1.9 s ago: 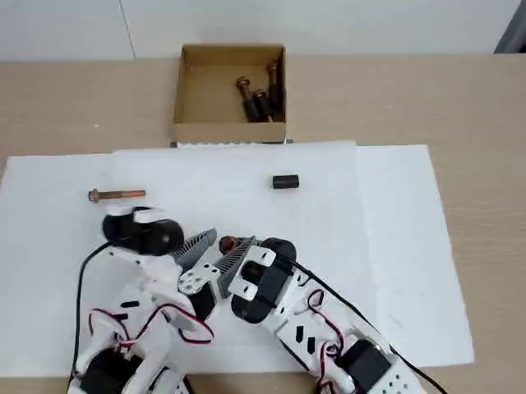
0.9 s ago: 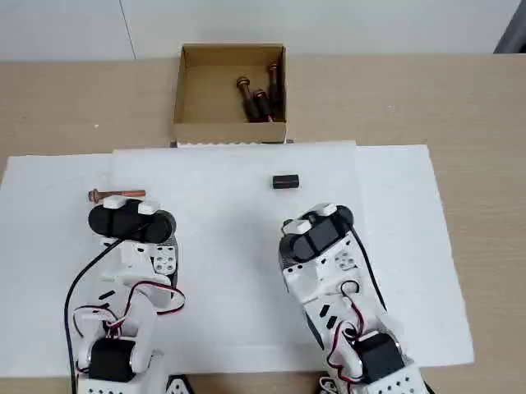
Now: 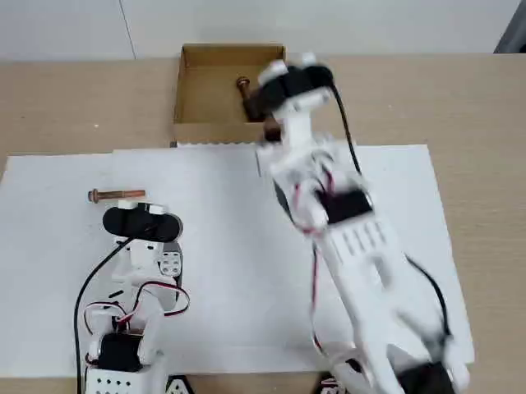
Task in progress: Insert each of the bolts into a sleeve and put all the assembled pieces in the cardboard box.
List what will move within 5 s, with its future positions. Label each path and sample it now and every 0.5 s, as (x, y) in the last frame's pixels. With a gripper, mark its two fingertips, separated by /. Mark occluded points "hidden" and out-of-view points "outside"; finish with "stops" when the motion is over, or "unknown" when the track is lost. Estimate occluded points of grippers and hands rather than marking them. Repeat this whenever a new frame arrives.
copper bolt: (275, 138) hidden hidden hidden (204, 126) stops
black sleeve: (275, 137) hidden hidden hidden (209, 126) (209, 126) (209, 126) (209, 126) hidden (209, 126) hidden
right gripper: (266, 141)/(282, 135) (240, 102)/(255, 95) (231, 94)/(250, 85) (227, 98)/(252, 86) (232, 105)/(258, 90) (252, 121)/(272, 102) (267, 144)/(282, 122) (277, 173)/(288, 148) (279, 187)/(286, 162) (282, 193)/(286, 174) (280, 188)/(284, 172)

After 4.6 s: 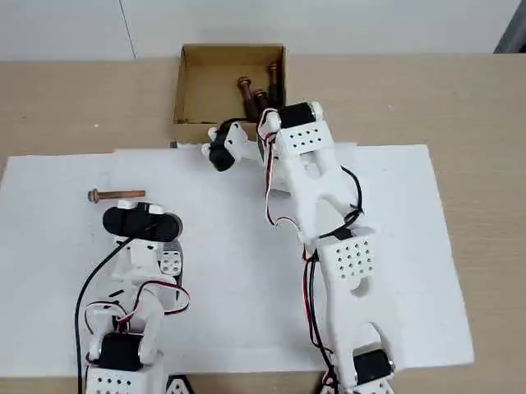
copper bolt: (116, 195) (116, 195) (116, 195) (116, 195) (116, 195) (116, 195) (116, 196) (116, 197) (115, 198) (114, 199) (113, 177)
left gripper: (164, 216)/(172, 217) (164, 216)/(172, 217) (164, 216)/(172, 217) (153, 215)/(161, 216) (133, 209)/(145, 207) (113, 203)/(131, 194) (103, 207)/(122, 190) (98, 211)/(114, 191) (101, 208)/(111, 193) (104, 204)/(108, 195) (101, 179)/(107, 170)
right gripper: (283, 194)/(286, 177) (279, 185)/(283, 170) (287, 155)/(296, 143) (323, 166)/(335, 157) (355, 195)/(370, 190) (367, 226)/(384, 223) (372, 242)/(389, 239) (373, 252)/(390, 250) (373, 252)/(390, 249) (372, 251)/(390, 249) (374, 247)/(392, 245)

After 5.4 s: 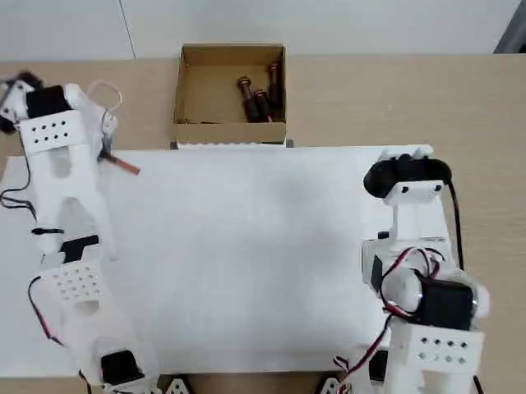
copper bolt: (113, 159) (117, 135) (125, 176) (135, 192) (181, 197) (201, 194) (222, 208) (231, 216) (241, 228) (250, 239) (256, 238)
black sleeve: (385, 241) (392, 248) (393, 254) (369, 224) (325, 222) (270, 232) (250, 240) (251, 239) hidden hidden hidden
left gripper: (99, 159)/(106, 151) (104, 130)/(113, 122) (109, 158)/(121, 152) (118, 174)/(132, 170) (164, 181)/(178, 176) (184, 181)/(199, 175) (203, 195)/(219, 189) (212, 202)/(228, 198) (224, 216)/(240, 213) (231, 224)/(253, 226) (209, 210)/(232, 216)
right gripper: (376, 244)/(394, 241) (382, 252)/(402, 250) (382, 252)/(402, 249) (360, 226)/(379, 221) (316, 224)/(334, 217) (260, 237)/(278, 226) (240, 242)/(257, 228) (239, 240)/(256, 225) (240, 240)/(256, 225) (241, 239)/(257, 226) (245, 237)/(262, 223)

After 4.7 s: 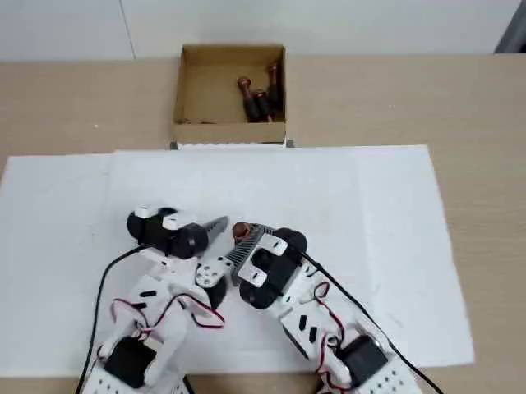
copper bolt: (251, 242) (259, 236) (291, 219) (329, 221) (340, 215) (333, 177) (303, 110) (267, 88) (248, 88) (240, 91) (239, 92)
black sleeve: hidden (262, 231) (290, 218) (327, 221) (338, 215) (331, 176) (302, 108) (264, 85) (239, 86) (229, 91) (229, 92)
left gripper: (226, 217)/(260, 227) (198, 205)/(213, 209) (149, 205)/(158, 207) (147, 213)/(155, 215) (150, 216)/(158, 217) stops
right gripper: (241, 240)/(257, 227) (248, 235)/(265, 220) (278, 219)/(297, 207) (314, 221)/(335, 213) (325, 215)/(346, 208) (318, 176)/(339, 169) (293, 113)/(311, 106) (256, 91)/(272, 83) (235, 92)/(247, 82) (224, 97)/(243, 80) (241, 85)/(264, 69)

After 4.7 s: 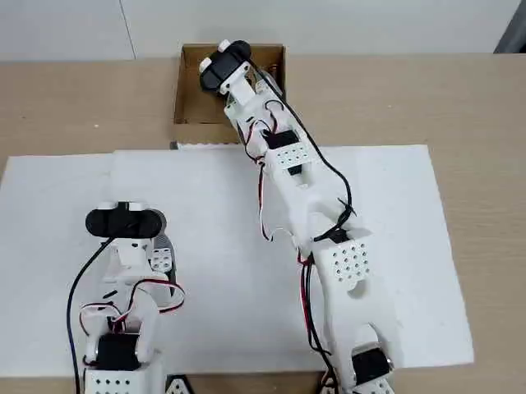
right gripper: (222, 98)/(246, 79) (253, 75)/(277, 62) (308, 79)/(330, 72) (364, 117)/(385, 113) (388, 165)/(405, 163) (376, 202)/(388, 200) (367, 225)/(377, 224) (364, 230)/(373, 229) (363, 239)/(372, 237) stops

